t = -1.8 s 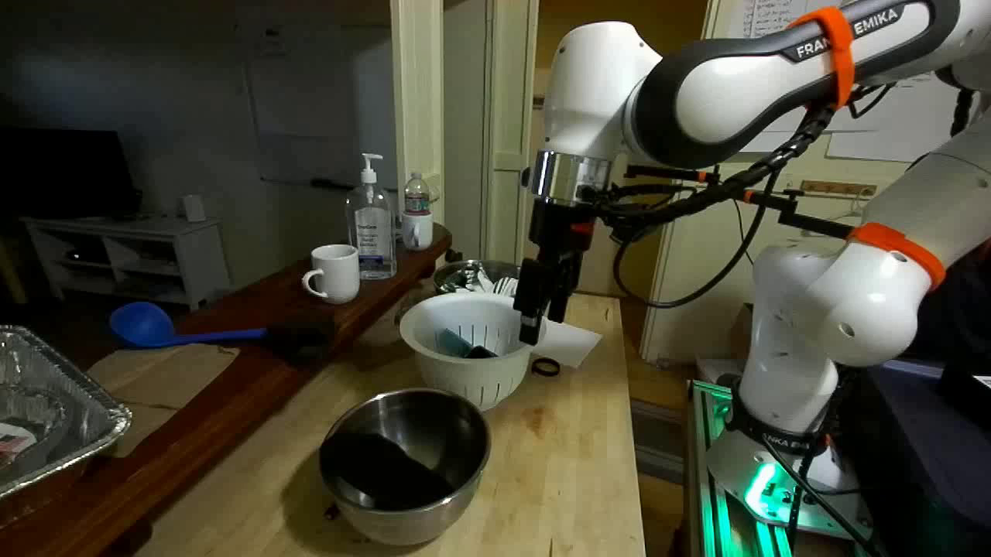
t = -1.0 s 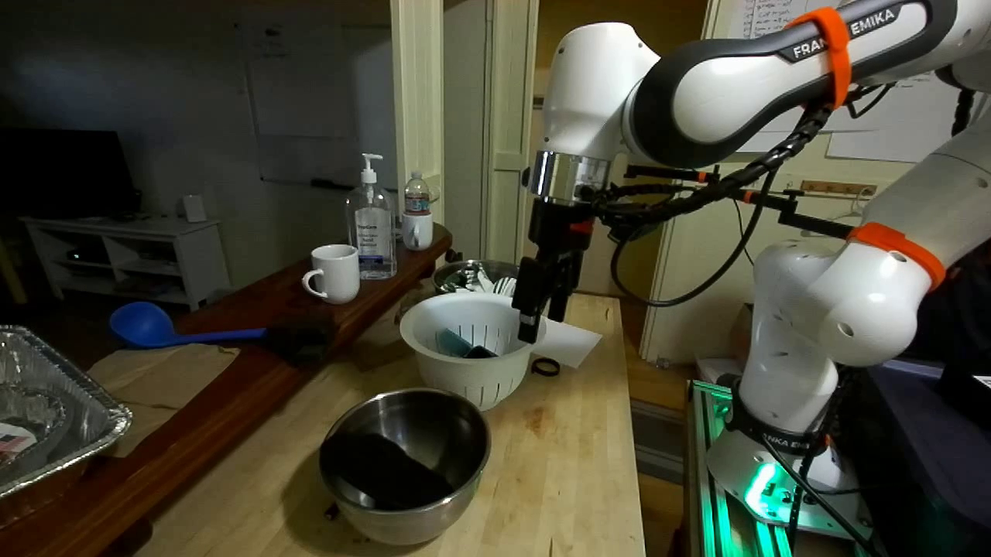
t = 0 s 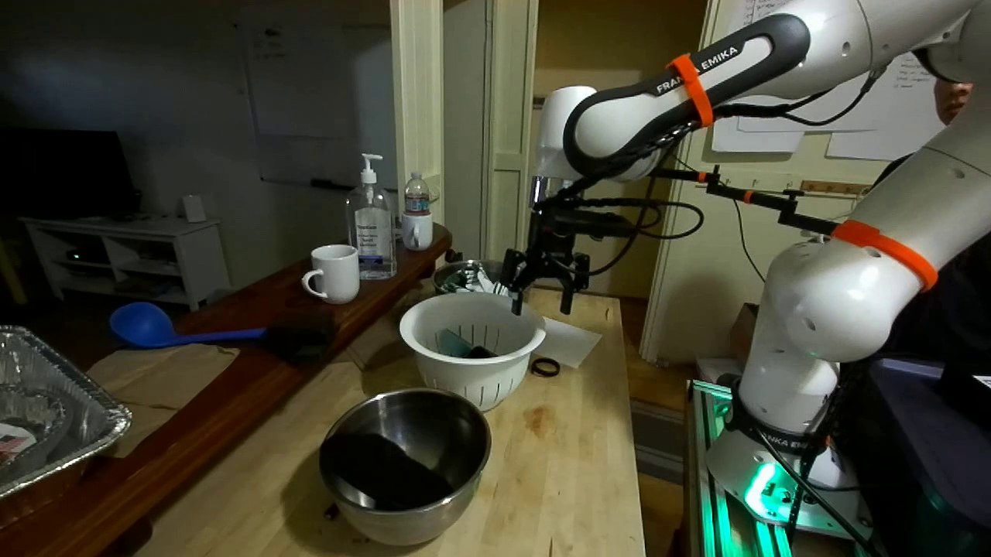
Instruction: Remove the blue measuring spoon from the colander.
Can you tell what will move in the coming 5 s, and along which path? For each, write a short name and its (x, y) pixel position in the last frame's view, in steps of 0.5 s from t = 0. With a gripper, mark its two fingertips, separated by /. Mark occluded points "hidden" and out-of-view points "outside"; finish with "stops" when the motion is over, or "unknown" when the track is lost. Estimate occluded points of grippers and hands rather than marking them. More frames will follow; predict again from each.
blue measuring spoon with black grip block: (465, 347) (465, 347) (465, 347) (464, 347) (462, 349) (461, 350) (461, 350) (465, 348) (472, 346) (478, 335) (481, 292)
gripper: (563, 313)/(519, 315) (552, 312)/(504, 310) (528, 327)/(478, 323) (528, 345)/(481, 340) (526, 343)/(485, 336) (506, 336)/(471, 328) (485, 351)/(465, 346) (484, 362)/(464, 357) (479, 361)/(473, 360) (490, 342)/(485, 341) (495, 302)/(489, 301)

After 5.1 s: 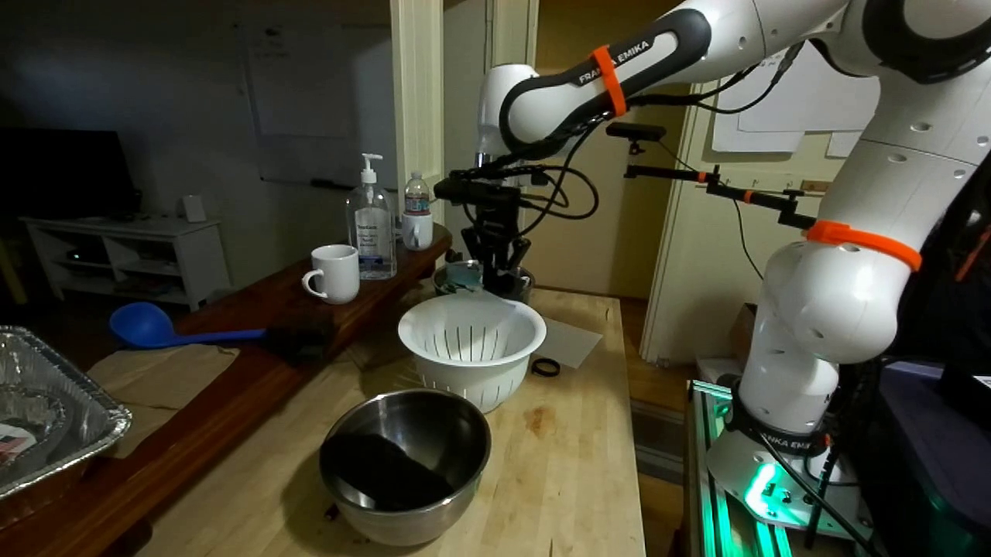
blue measuring spoon with black grip block: (482, 280) (475, 327) (472, 350) stops
gripper: (495, 286)/(488, 284) (476, 228)/(469, 226) (478, 231)/(471, 229) (479, 255)/(449, 249) (503, 305)/(462, 308) (503, 309)/(465, 313) (520, 321)/(489, 317) (527, 319)/(499, 312) (521, 319)/(494, 311) (474, 306)/(455, 289) (474, 327)/(459, 309)

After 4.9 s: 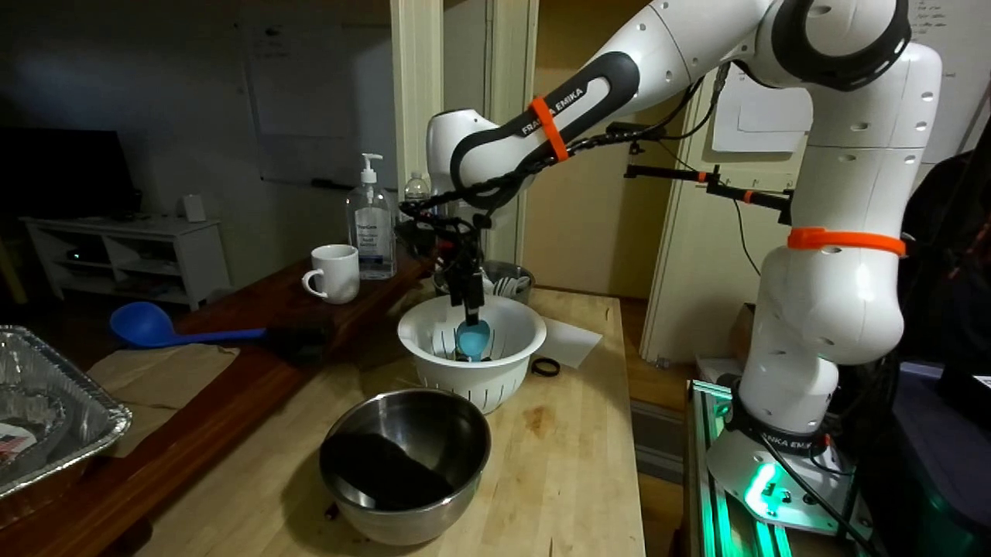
blue measuring spoon with black grip block: (472, 350) (472, 350) (471, 348) (471, 318) (472, 283) (444, 265) (411, 250) (391, 247) (339, 237) (323, 244) (273, 260)
gripper: (473, 324)/(458, 306) (478, 333)/(462, 316) (468, 336)/(458, 325) (459, 322)/(456, 319) (470, 259)/(468, 256) (449, 238)/(448, 236) (425, 223)/(425, 221) (409, 222)/(410, 220) (358, 205)/(359, 203) (342, 209)/(343, 207) (292, 226)/(293, 223)

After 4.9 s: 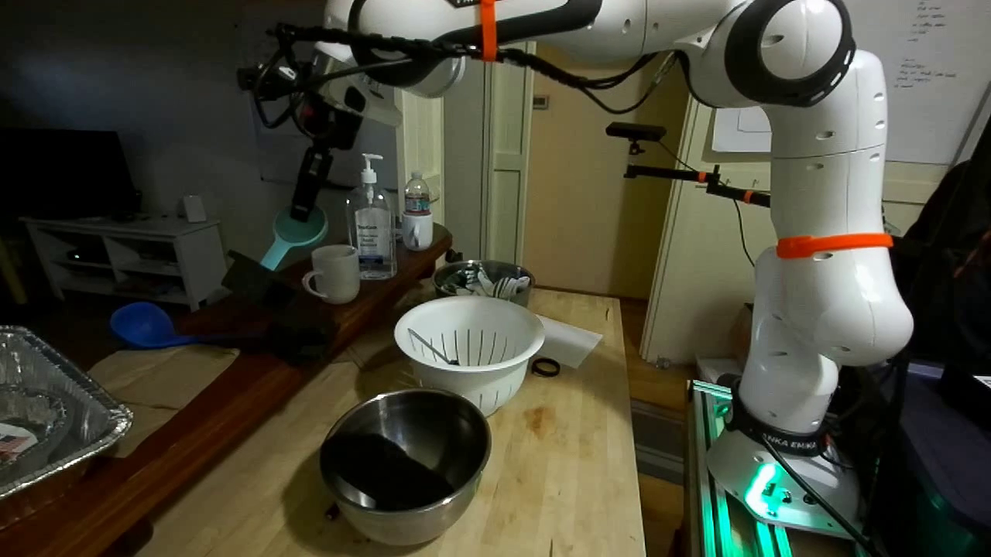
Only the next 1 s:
blue measuring spoon with black grip block: (277, 255) (244, 293) (229, 315)
gripper: (301, 221)/(302, 219) (265, 261)/(266, 258) (250, 291)/(252, 289)

